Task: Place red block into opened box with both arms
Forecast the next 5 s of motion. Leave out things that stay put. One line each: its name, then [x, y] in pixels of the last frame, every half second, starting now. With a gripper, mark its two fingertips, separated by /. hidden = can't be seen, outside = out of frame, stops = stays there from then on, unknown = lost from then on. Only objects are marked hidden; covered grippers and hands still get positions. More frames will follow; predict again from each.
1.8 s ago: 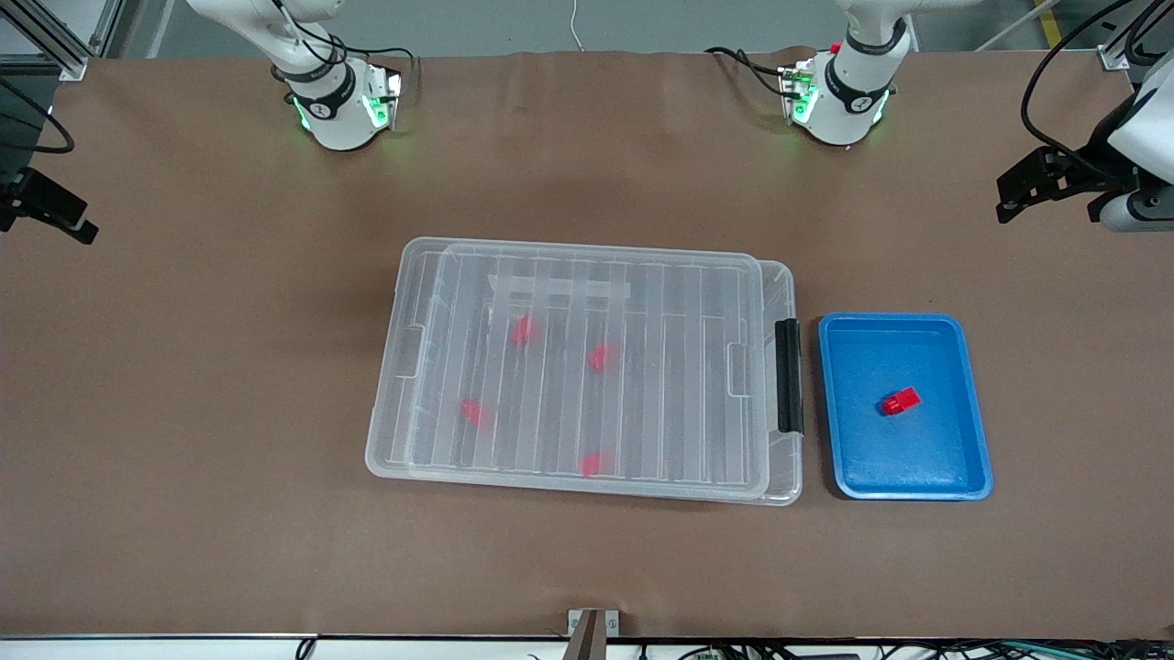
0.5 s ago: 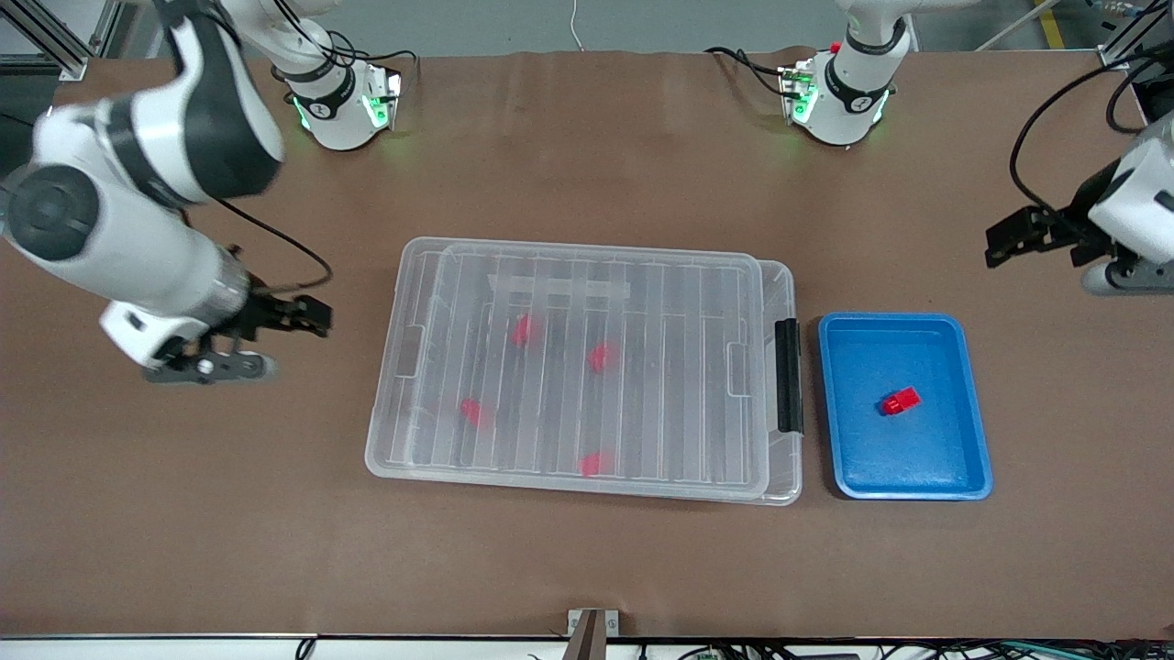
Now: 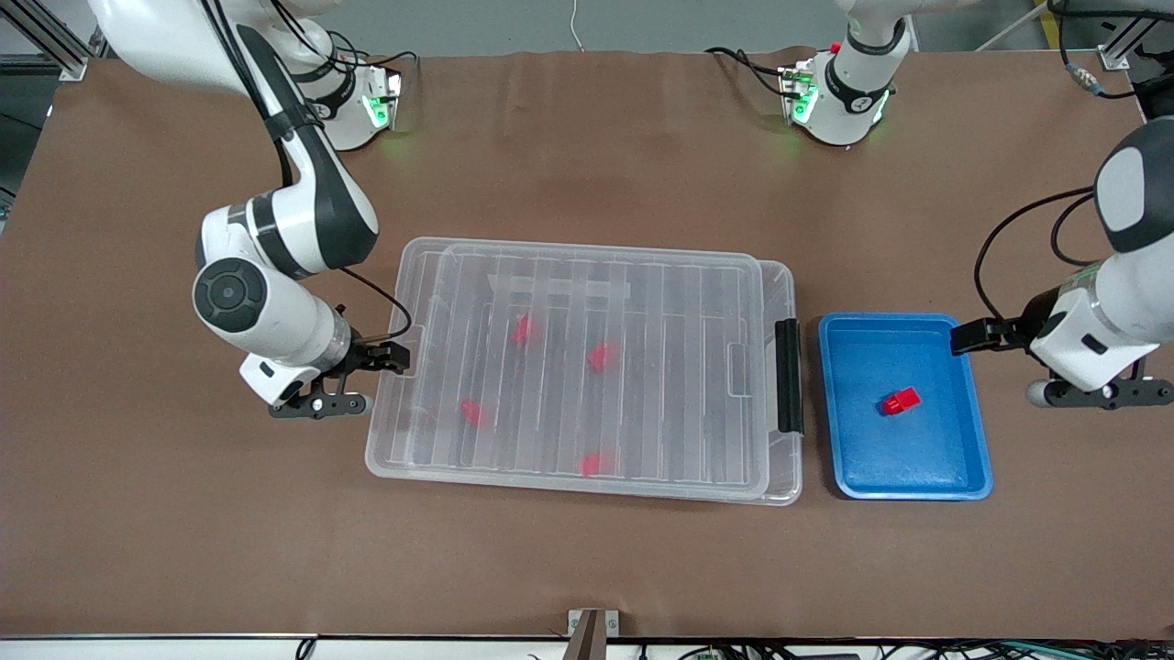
clear plastic lid: [574, 367] [574, 367] [529, 364] [482, 361] [450, 360] [433, 359] stops
red block: [899, 401] [899, 401] [899, 401] [899, 401] [899, 401] [888, 400] [850, 393] [813, 387] [737, 383] hidden hidden
robot's left gripper: [957, 347]/[1023, 346] [921, 379]/[982, 388] [888, 391]/[941, 411] [886, 389]/[932, 416] [881, 382]/[919, 411] [895, 395]/[912, 409] [915, 405]/[932, 418] [856, 387]/[879, 396] [727, 374]/[749, 375] [683, 392]/[702, 389] [681, 391]/[701, 388]
robot's right gripper: [342, 371]/[398, 368] [348, 369]/[403, 365] [315, 365]/[371, 361] [247, 356]/[305, 356] [199, 358]/[256, 355] [180, 356]/[242, 354] [97, 314]/[171, 322] [19, 224]/[95, 238] [13, 230]/[86, 245] [14, 238]/[87, 252] [17, 239]/[90, 253]

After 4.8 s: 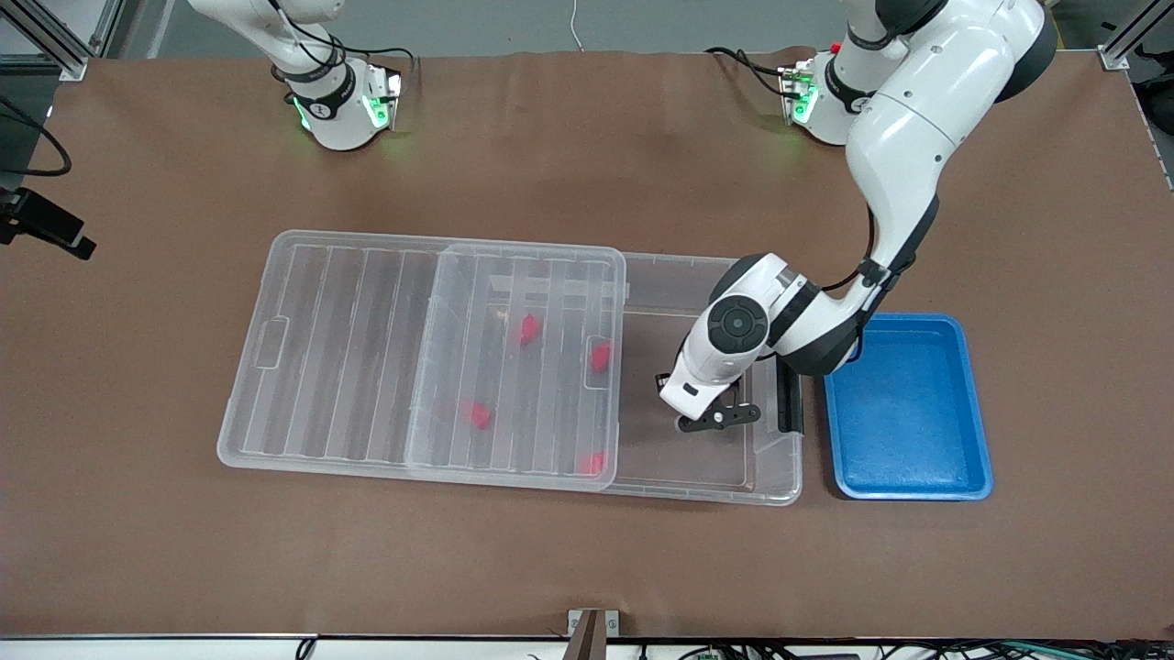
clear plastic lid: [433, 359] [433, 359] [433, 359] [433, 359] [433, 359] [439, 359] [466, 360] [513, 363] [539, 365] [563, 367] [569, 367]
robot's left gripper: [679, 390]/[697, 387] [675, 396]/[712, 392] [718, 392]/[778, 386] [874, 370]/[947, 357] [987, 324]/[1070, 315] [1057, 281]/[1142, 276] [1022, 253]/[1110, 254] [987, 221]/[1074, 224] stops
robot's right gripper: [16, 238]/[89, 252] [18, 240]/[90, 253] [21, 240]/[93, 253] [72, 280]/[129, 279] [171, 358]/[173, 357] [228, 353]/[228, 352] [279, 351]/[279, 351] [330, 352]/[330, 352] [368, 355]/[369, 355] [375, 357]/[375, 357] [382, 356]/[382, 356]

